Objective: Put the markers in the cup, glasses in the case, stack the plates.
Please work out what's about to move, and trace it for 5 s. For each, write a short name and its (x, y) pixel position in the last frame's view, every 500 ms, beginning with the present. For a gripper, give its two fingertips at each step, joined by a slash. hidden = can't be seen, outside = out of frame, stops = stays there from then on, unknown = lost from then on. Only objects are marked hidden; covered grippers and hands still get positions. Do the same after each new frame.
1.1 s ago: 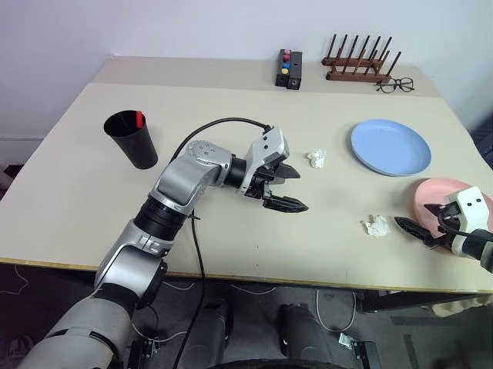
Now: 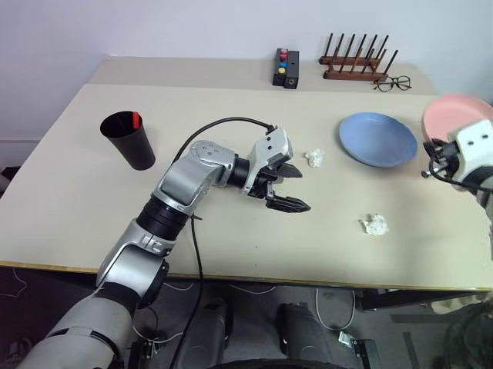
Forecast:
pink plate: (463, 125) (401, 123) (390, 136) (387, 137) (388, 138) (393, 140) (394, 141) (391, 139) (387, 138) stops
crumpled white tissue: (376, 225) (372, 223) (372, 223) (372, 223) (373, 223) (375, 225) (376, 226) (381, 195) (403, 131) (384, 138) (363, 145)
left gripper: (303, 175)/(311, 208) (293, 167)/(306, 198) (294, 159)/(310, 189) (297, 149)/(315, 178) (300, 147)/(321, 174) (295, 149)/(313, 178) (290, 150)/(308, 179) (288, 155)/(305, 184) (287, 148)/(306, 177) (282, 147)/(303, 175) (280, 148)/(302, 175)
right gripper: (428, 148)/(432, 139) (368, 140)/(373, 132) (372, 157)/(390, 143) (390, 175)/(418, 155) (396, 196)/(427, 177) (377, 225)/(401, 206) (363, 234)/(379, 218) (374, 198)/(386, 195) (394, 133)/(405, 132) (415, 133)/(430, 132) (444, 129)/(462, 128)

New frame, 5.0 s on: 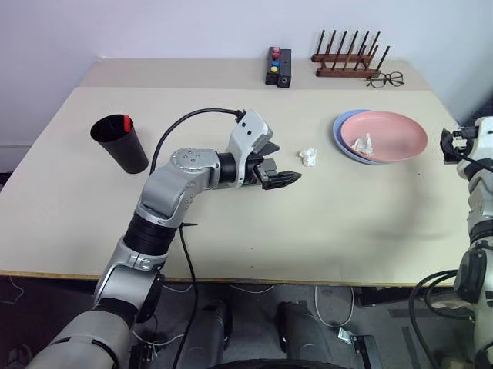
pink plate: (384, 136) (384, 136) (384, 135) (379, 135) (376, 135) stops
crumpled white tissue: (363, 145) (363, 145) (361, 144) (357, 143) (354, 142) stops
small crumpled white tissue: (308, 157) (308, 157) (308, 157) (308, 157) (308, 157) (305, 156) (305, 156) (336, 131) (367, 106) (382, 110) (378, 121)
left gripper: (280, 148)/(302, 175) (278, 148)/(300, 175) (279, 148)/(300, 175) (279, 148)/(300, 175) (279, 148)/(300, 175) (255, 150)/(277, 174) (239, 158)/(260, 182) (239, 156)/(262, 179) (239, 154)/(263, 176) (228, 159)/(253, 181) (201, 175)/(226, 198)
right gripper: (444, 129)/(462, 128) (408, 143)/(425, 143) (399, 148)/(414, 148) (426, 137)/(442, 137) (439, 134)/(455, 136) (347, 155)/(367, 142) (304, 168)/(322, 155) (335, 140)/(349, 132) (365, 112)/(377, 108) (383, 124)/(396, 119) (392, 162)/(410, 149)

